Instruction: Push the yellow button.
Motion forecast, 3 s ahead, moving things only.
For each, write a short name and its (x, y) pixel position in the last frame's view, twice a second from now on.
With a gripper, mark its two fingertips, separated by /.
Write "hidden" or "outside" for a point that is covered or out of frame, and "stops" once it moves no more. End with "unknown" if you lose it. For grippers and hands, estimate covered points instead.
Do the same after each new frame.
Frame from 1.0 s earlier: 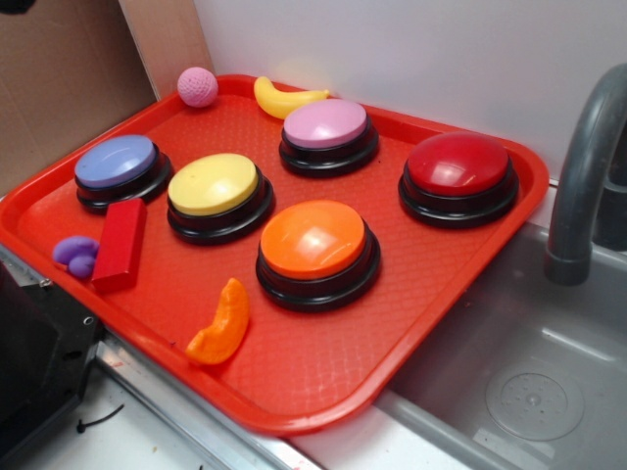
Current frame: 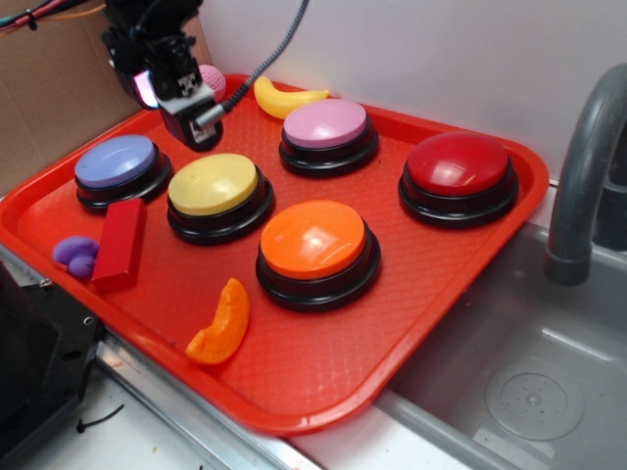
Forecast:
robot's right gripper: (160, 105)/(203, 134) (183, 142)/(223, 171) (195, 158)/(233, 185) (192, 156)/(231, 185) (183, 138)/(221, 165) (168, 127)/(210, 152) (161, 117)/(205, 139)

